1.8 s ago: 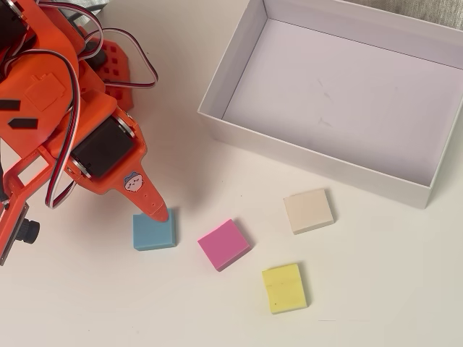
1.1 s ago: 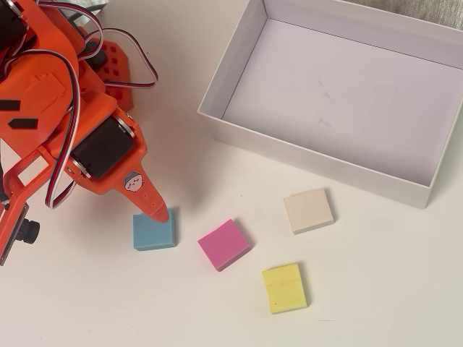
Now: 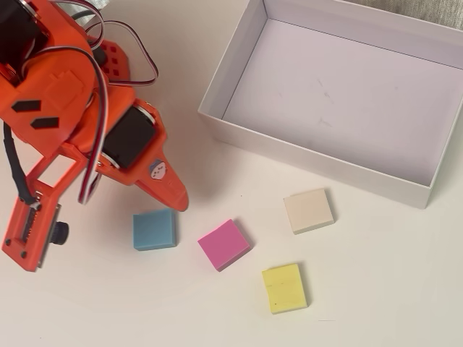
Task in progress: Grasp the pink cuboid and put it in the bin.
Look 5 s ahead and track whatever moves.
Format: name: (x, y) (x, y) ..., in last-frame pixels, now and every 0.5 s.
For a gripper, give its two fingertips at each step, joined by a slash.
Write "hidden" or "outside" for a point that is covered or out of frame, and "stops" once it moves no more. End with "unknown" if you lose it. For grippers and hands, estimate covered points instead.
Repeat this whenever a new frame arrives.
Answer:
pink cuboid: (224, 245) (224, 245) (224, 245) (224, 245) (224, 245) (225, 246) (217, 255) (266, 117) (332, 45) (363, 67) (367, 69)
orange robot gripper: (184, 210)/(180, 207) (189, 39)/(179, 65) (260, 198)/(230, 185) (247, 267)/(213, 228) (236, 279)/(209, 233) (240, 277)/(215, 236) (230, 276)/(209, 246) (284, 114)/(252, 116) (337, 2)/(291, 42) (371, 0)/(318, 73) (133, 219)/(117, 221)

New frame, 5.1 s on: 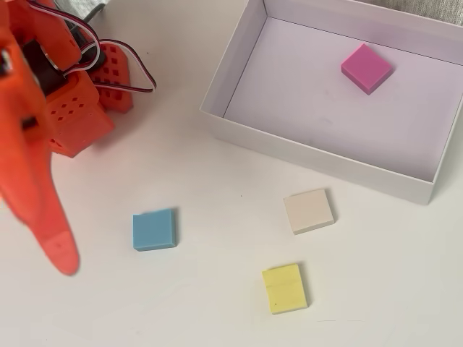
orange robot gripper: (72, 273)/(65, 256) (95, 261)/(90, 248) (118, 249)/(114, 240) (141, 236)/(139, 231) stops

